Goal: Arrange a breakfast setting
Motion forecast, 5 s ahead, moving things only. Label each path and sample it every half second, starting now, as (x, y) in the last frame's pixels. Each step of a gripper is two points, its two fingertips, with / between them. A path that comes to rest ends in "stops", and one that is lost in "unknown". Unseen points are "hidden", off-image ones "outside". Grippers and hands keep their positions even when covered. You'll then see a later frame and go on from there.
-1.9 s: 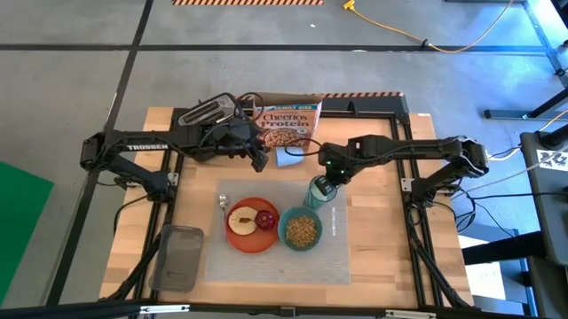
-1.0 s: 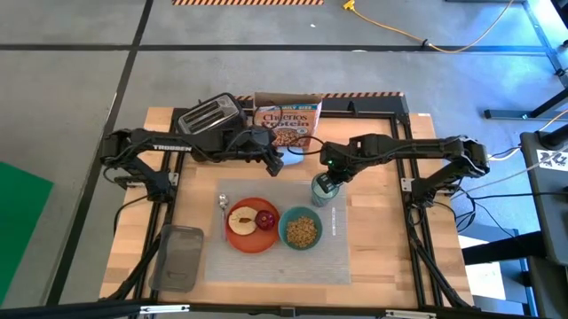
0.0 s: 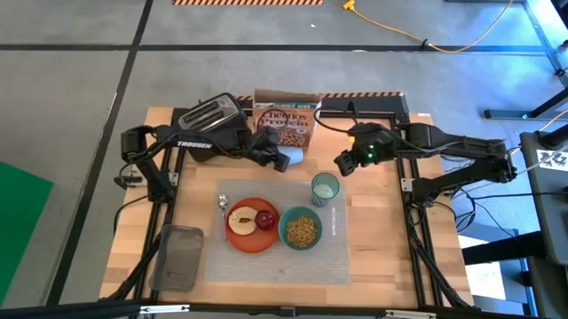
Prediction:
light blue cup: (289, 156) (289, 156) (289, 156) (289, 157) (287, 159) (288, 165) (296, 179) (311, 178) (316, 192) (318, 206) (316, 213)
robot's left gripper: (276, 159)/(287, 164) (274, 158)/(286, 163) (277, 157)/(285, 161) (280, 162)/(287, 165) (286, 172)/(286, 172) (280, 178)/(280, 178) (279, 182)/(279, 183) (294, 164)/(294, 164) (304, 178)/(303, 178) (309, 191)/(309, 191) (309, 198)/(308, 198)
robot's right gripper: (334, 161)/(342, 157) (334, 160)/(342, 155) (334, 160)/(342, 156) (334, 160)/(342, 156) (335, 161)/(341, 156) (335, 159)/(341, 154) (323, 159)/(326, 153) (320, 159)/(319, 148) (326, 180)/(319, 168) (328, 201)/(319, 193) (327, 202)/(326, 201)

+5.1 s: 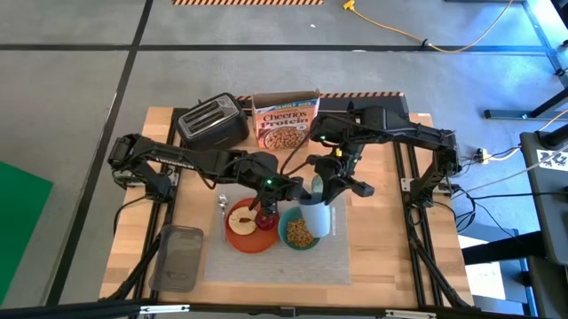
light blue cup: (315, 214) (326, 204) (340, 132) (347, 136) (350, 152) stops
robot's left gripper: (309, 198)/(308, 198) (308, 195)/(302, 198) (293, 158)/(288, 173) (271, 162)/(274, 177) (268, 185)/(271, 199) (267, 176)/(273, 189) (273, 161)/(276, 175) (250, 176)/(250, 176) (227, 174)/(227, 174) (226, 179)/(226, 179) (227, 186)/(227, 186)
robot's right gripper: (327, 202)/(326, 202) (336, 203)/(336, 203) (346, 144)/(346, 144) (344, 136)/(344, 136) (348, 153)/(348, 153) (345, 158)/(349, 153) (341, 151)/(341, 146) (360, 176)/(360, 176) (374, 179)/(374, 179) (364, 185)/(364, 185) (359, 187)/(359, 187)

